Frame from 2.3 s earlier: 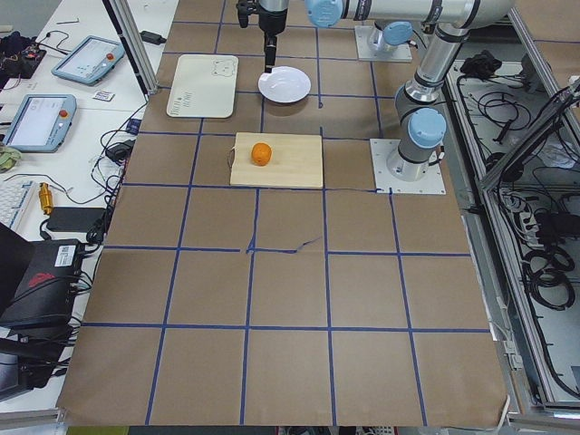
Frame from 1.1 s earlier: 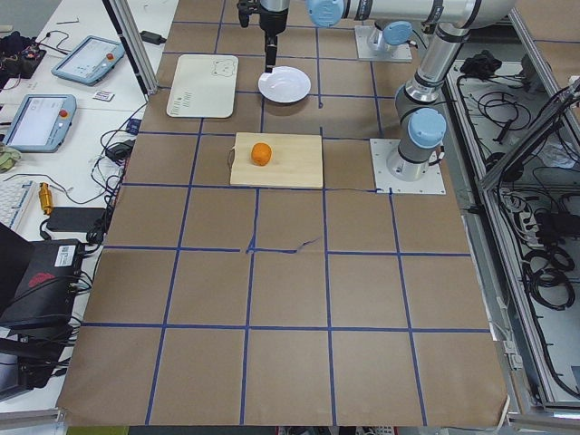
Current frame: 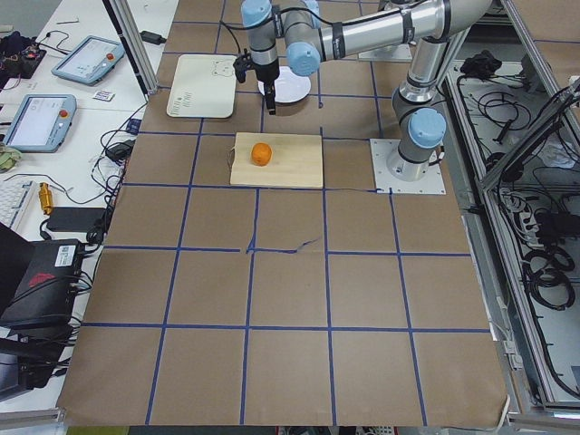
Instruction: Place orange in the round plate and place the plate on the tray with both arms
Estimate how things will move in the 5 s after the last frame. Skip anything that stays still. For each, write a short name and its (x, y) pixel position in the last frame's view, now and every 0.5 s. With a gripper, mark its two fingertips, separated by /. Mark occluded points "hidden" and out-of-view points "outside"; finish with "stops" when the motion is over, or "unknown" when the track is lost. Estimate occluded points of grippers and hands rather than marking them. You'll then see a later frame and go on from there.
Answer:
orange: (261, 154) (261, 154) (262, 153) (263, 136) (265, 119) (270, 105) (278, 93) (285, 82) stops
right gripper: (272, 114)/(272, 105) (266, 139)/(268, 129) (260, 160)/(265, 149) (261, 144)/(265, 133) (262, 127)/(266, 116) (267, 113)/(271, 103) (275, 100)/(279, 91) (281, 88)/(284, 78) (271, 75)/(275, 66) (263, 64)/(267, 55) (265, 60)/(268, 51)

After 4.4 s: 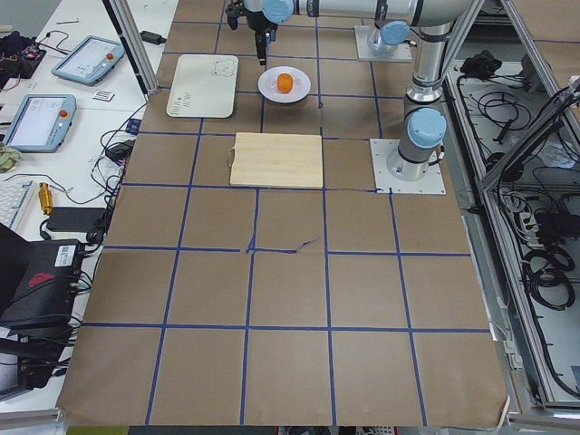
orange: (285, 82) (285, 82) (283, 82) (278, 81) (273, 80) (247, 73) (222, 68) (210, 70) (199, 72) (193, 73) (193, 73)
white round plate: (285, 84) (285, 84) (283, 84) (278, 83) (273, 82) (245, 74) (219, 68) (213, 71) (206, 74) stops
left gripper: outside outside (284, 71)/(286, 67) (281, 71)/(283, 67) (278, 70)/(280, 67) (251, 62)/(254, 60) (226, 55)/(229, 53) (219, 54)/(225, 52) (212, 52)/(221, 51) (208, 52)/(218, 50) outside

